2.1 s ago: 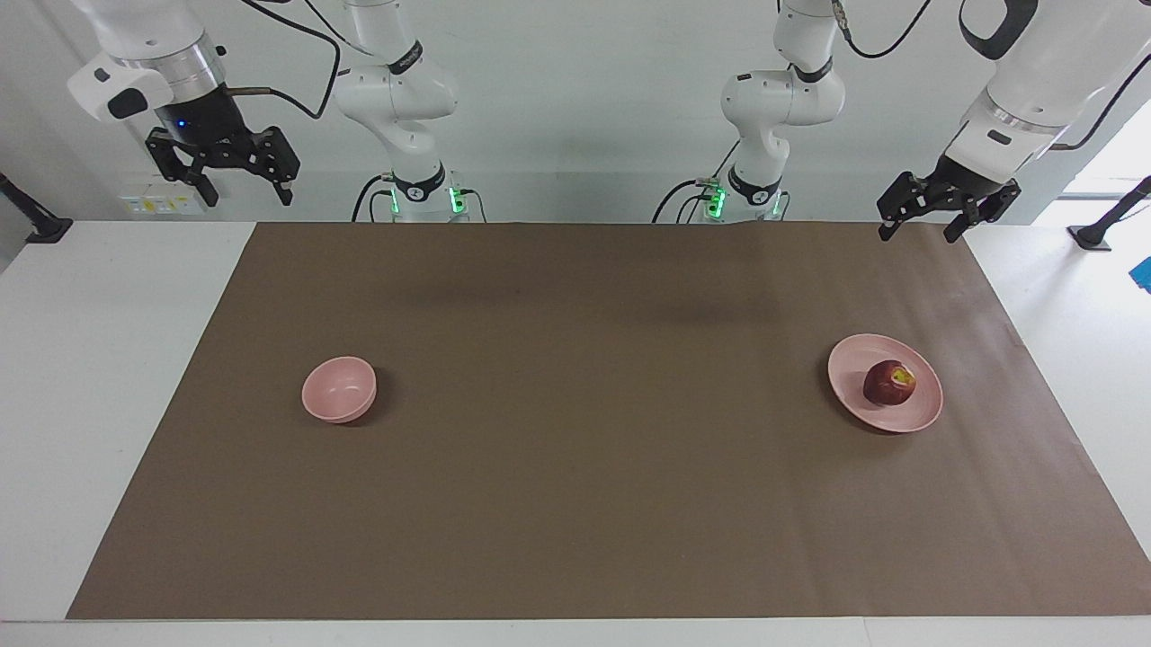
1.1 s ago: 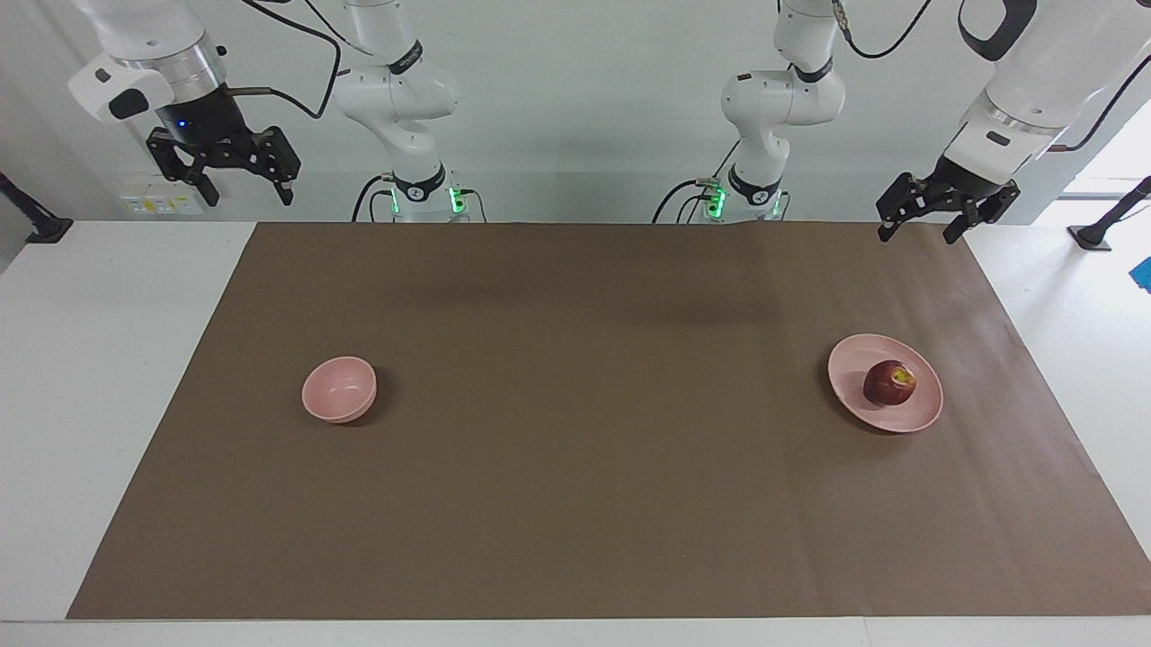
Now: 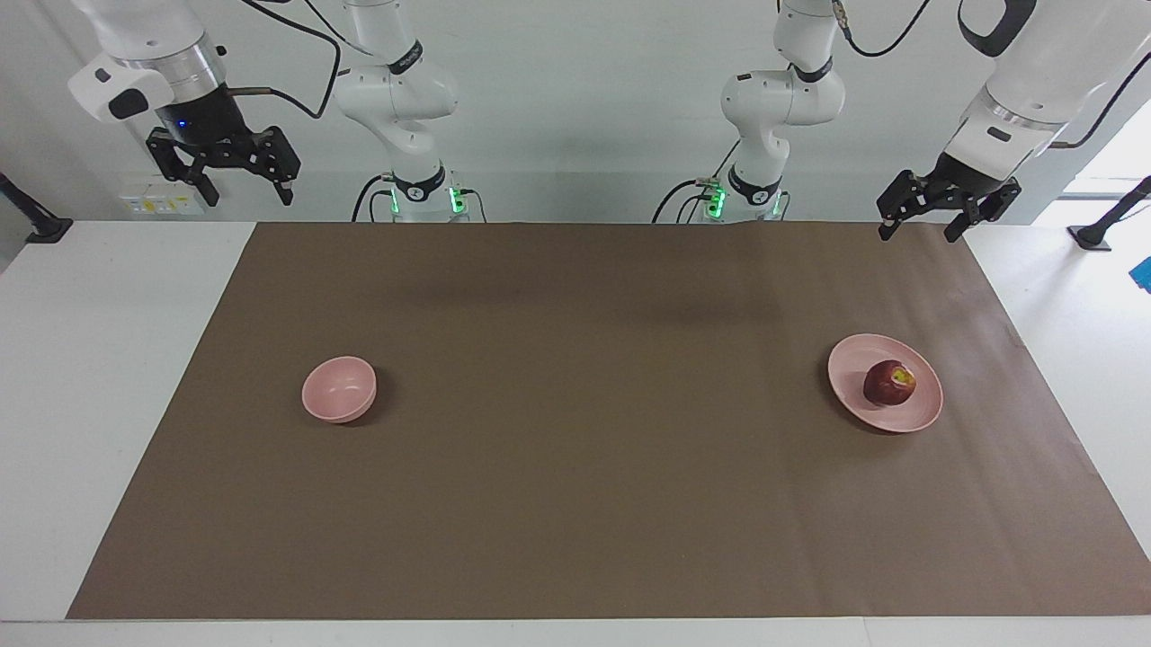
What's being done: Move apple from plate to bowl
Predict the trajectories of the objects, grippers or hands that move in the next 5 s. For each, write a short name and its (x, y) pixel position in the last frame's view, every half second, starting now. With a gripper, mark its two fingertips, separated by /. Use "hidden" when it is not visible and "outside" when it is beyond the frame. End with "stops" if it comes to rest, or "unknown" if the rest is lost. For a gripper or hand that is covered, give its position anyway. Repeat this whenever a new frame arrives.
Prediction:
dark red apple: (888, 383) (888, 383) (888, 383) (888, 383) (888, 383) (888, 383) (890, 382) (893, 379) (904, 370) (910, 330) (848, 320)
robot's left gripper: (887, 235)/(948, 237) (891, 247)/(952, 248) (925, 292)/(982, 290) (920, 351)/(975, 348) (894, 390)/(945, 386) (869, 399)/(917, 395) (866, 397)/(913, 394) (874, 395)/(912, 392) (889, 376)/(929, 374) (889, 336)/(932, 337) (833, 332)/(876, 333)
robot's right gripper: (220, 202)/(288, 202) (220, 202)/(288, 202) (221, 202)/(289, 202) (222, 202)/(290, 202) (222, 202)/(290, 202) (222, 202)/(290, 202) (222, 202)/(290, 202) (222, 203)/(290, 202) (225, 202)/(292, 201) (245, 209)/(312, 199) (271, 238)/(327, 212)

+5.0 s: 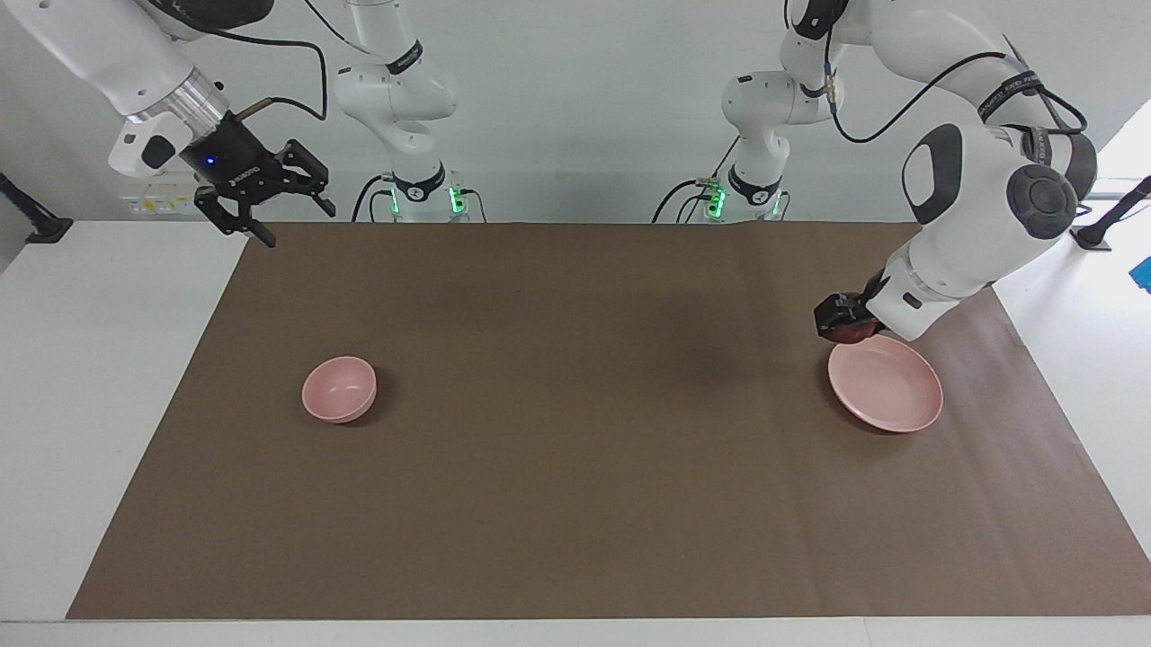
dark red apple: (845, 320) (811, 310) (745, 292) (677, 275) (603, 260) (541, 248) (489, 248) (459, 250) (445, 247) stops
robot's left gripper: (829, 332)/(873, 333) (773, 321)/(815, 325) (734, 307)/(771, 307) (661, 290)/(690, 283) (574, 272)/(598, 259) (506, 266)/(523, 244) (467, 283)/(482, 253) (438, 266)/(454, 236) (422, 265)/(438, 235) stops
robot's right gripper: (274, 239)/(329, 213) (311, 269)/(357, 236) (312, 283)/(356, 250) (334, 283)/(373, 244) (372, 288)/(400, 244) (410, 285)/(437, 240) (423, 274)/(444, 229) (433, 280)/(453, 240) (439, 277)/(459, 237) stops

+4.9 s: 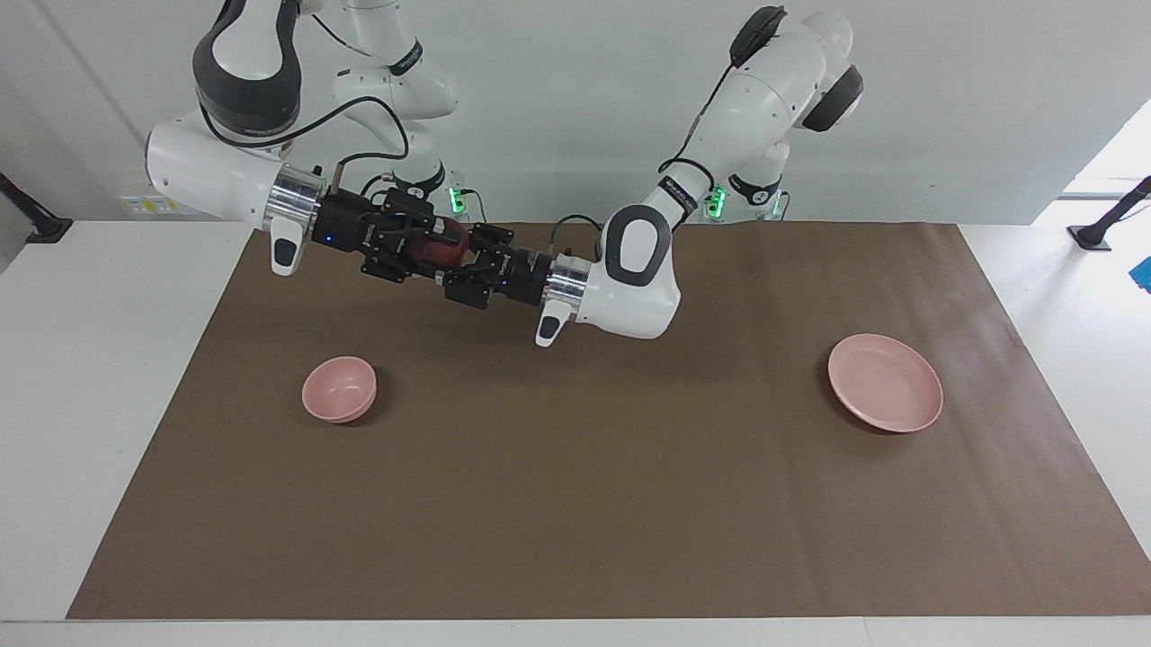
dark red apple: (441, 246) (440, 246) (422, 254) (367, 286) (339, 315) (333, 359) (331, 379) (335, 388) stops
robot's left gripper: (422, 266)/(439, 235) (424, 269)/(445, 232) (456, 288)/(485, 265) (503, 295)/(541, 283) (566, 314)/(611, 305) (602, 314)/(653, 307) (650, 310)/(700, 300) (749, 323)/(801, 320) (817, 326)/(871, 326) (879, 288)/(940, 289) (880, 245)/(939, 245)
robot's right gripper: (444, 274)/(460, 243) (444, 273)/(460, 244) (430, 279)/(449, 251) (358, 302)/(390, 279) (328, 342)/(370, 323) (317, 387)/(357, 365) (315, 403)/(354, 380) stops

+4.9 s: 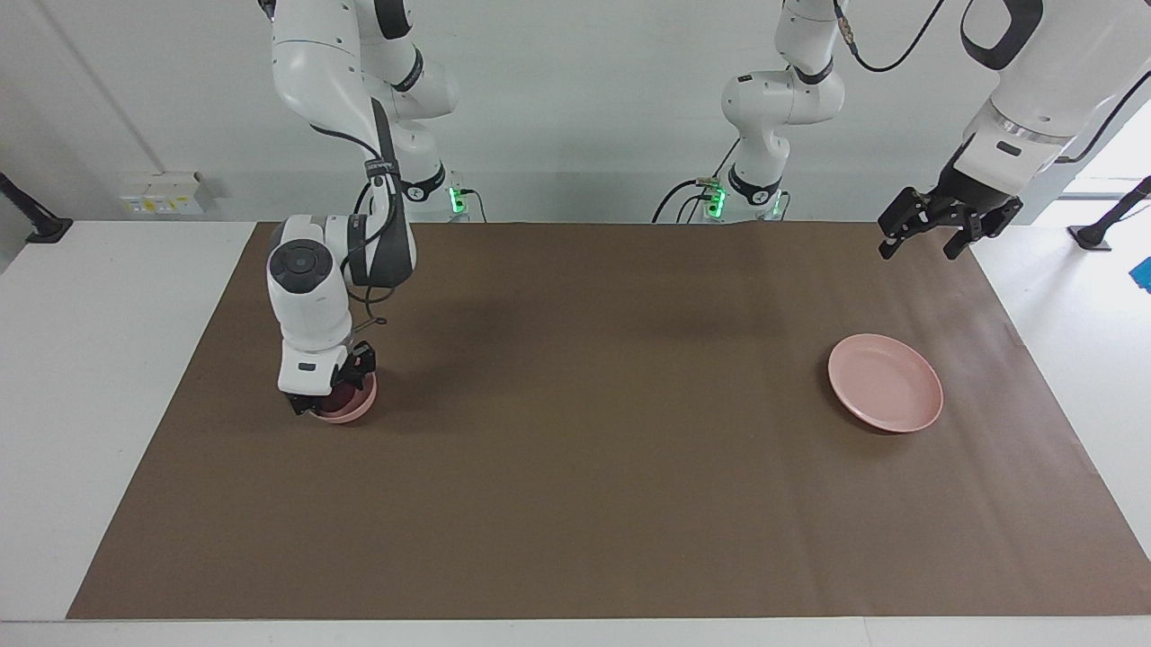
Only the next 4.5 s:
robot's right gripper: (319, 409)/(357, 387) (323, 412)/(360, 390) (322, 413)/(362, 389) (319, 413)/(367, 385) (295, 366)/(355, 351) (287, 279)/(347, 277) (251, 226)/(311, 225) (213, 194)/(278, 193) (215, 199)/(281, 198) (230, 201)/(297, 197)

